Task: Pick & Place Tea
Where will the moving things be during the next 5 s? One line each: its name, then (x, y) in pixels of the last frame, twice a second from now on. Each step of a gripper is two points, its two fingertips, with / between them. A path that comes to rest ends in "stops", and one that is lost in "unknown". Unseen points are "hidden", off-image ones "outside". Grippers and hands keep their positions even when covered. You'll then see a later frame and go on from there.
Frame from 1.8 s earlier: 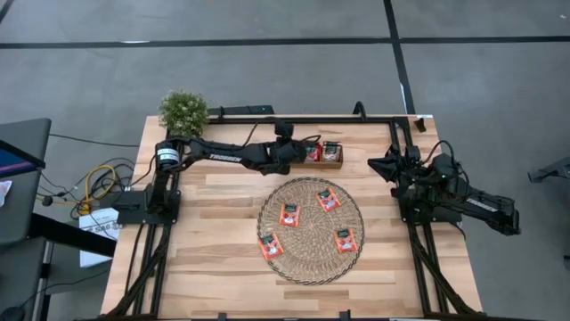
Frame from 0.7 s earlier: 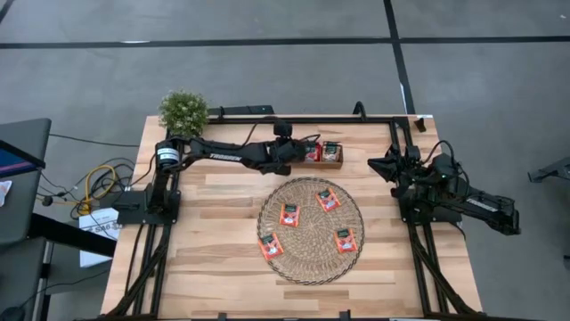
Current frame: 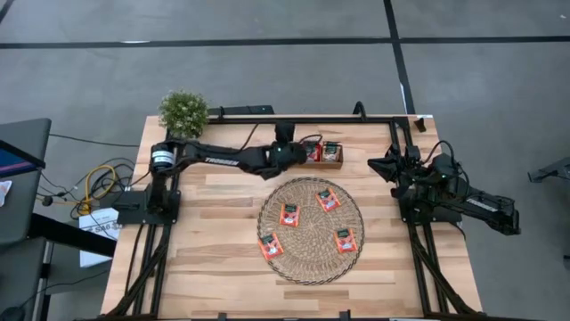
orange tea packet: (289, 215) (289, 215) (289, 215) (290, 215) (290, 215) (290, 215) (290, 214) (290, 213) hidden (292, 153) (292, 153)
robot's left gripper: (289, 131)/(289, 136) (306, 176)/(306, 181) (298, 198)/(299, 202) (297, 200)/(298, 206) (294, 206)/(293, 214) (294, 203)/(293, 211) (292, 204)/(291, 211) (293, 204)/(293, 205) (299, 179)/(299, 179) (288, 148)/(288, 148) (292, 146)/(292, 146)

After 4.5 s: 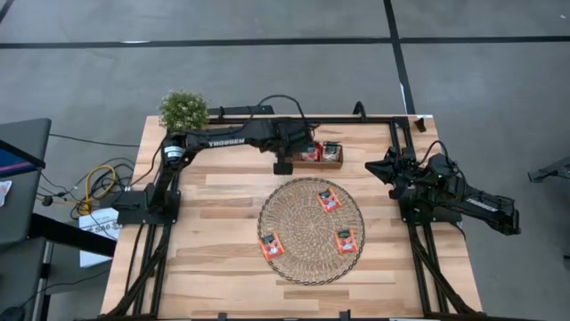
robot's left gripper: (288, 148)/(288, 148) (292, 146)/(292, 146) (291, 143)/(291, 143) (290, 147)/(290, 147) (293, 145)/(293, 145) (292, 141)/(292, 146) (287, 127)/(288, 135) (277, 185)/(280, 193) (273, 220)/(275, 228) (270, 228)/(273, 235) (270, 228)/(273, 235)

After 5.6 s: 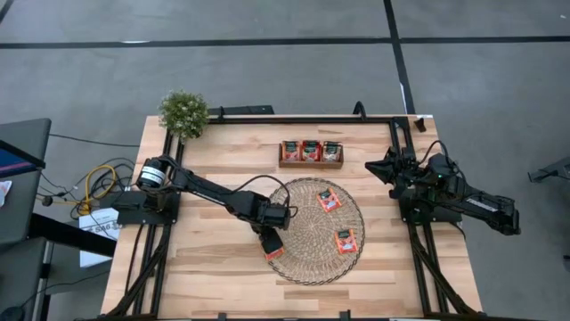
orange tea packet: (272, 247) (272, 248) (273, 247) (273, 247) (274, 242) (274, 236) (271, 227) (268, 215) stops
robot's left gripper: (269, 229)/(272, 236) (268, 227)/(271, 234) (266, 231)/(269, 238) (264, 230)/(266, 234) (267, 229)/(267, 229) (266, 227)/(266, 227) (270, 216)/(270, 216) (278, 195)/(278, 195) (276, 194)/(276, 194) (273, 190)/(274, 197) (269, 186)/(270, 195)

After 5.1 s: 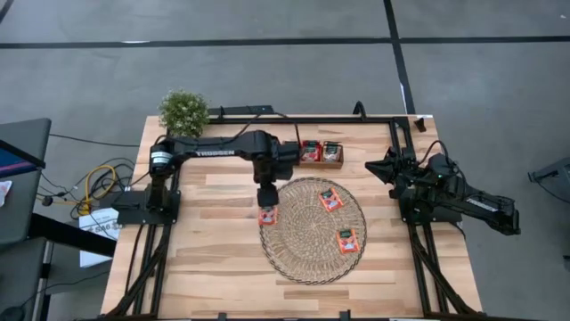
orange tea packet: (268, 215) (268, 215) (268, 215) (268, 215) (268, 215) (268, 214) (271, 206) (279, 185) (287, 165) (292, 148) (292, 146)
robot's left gripper: (267, 188)/(268, 197) (268, 198)/(269, 206) (269, 199)/(269, 207) (270, 203)/(270, 210) (269, 204)/(269, 211) (269, 205)/(269, 205) (270, 202)/(270, 202) (277, 188)/(277, 188) (290, 157)/(290, 157) (290, 143)/(290, 143) (291, 135)/(291, 135)

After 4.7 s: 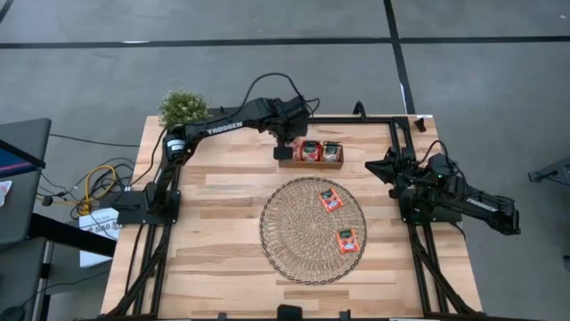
robot's left gripper: (291, 136)/(291, 136) (291, 138)/(291, 138) (291, 147)/(291, 147) (293, 147)/(293, 147) (291, 145)/(291, 148) (291, 146)/(291, 154) (333, 186)/(333, 193) (329, 182)/(332, 189) (327, 184)/(330, 190) (329, 182)/(334, 192) (324, 184)/(328, 194)

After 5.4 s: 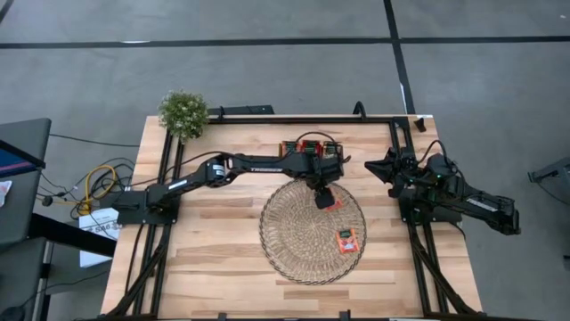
orange tea packet: (330, 200) (327, 196) (325, 195) (323, 194) (320, 194) stops
robot's left gripper: (323, 183)/(327, 193) (323, 184)/(326, 192) (324, 188)/(324, 188) (321, 188)/(321, 188) (317, 181)/(317, 181) (319, 178)/(319, 178) (323, 183)/(323, 183) (322, 181)/(323, 189) (318, 181)/(320, 190) stops

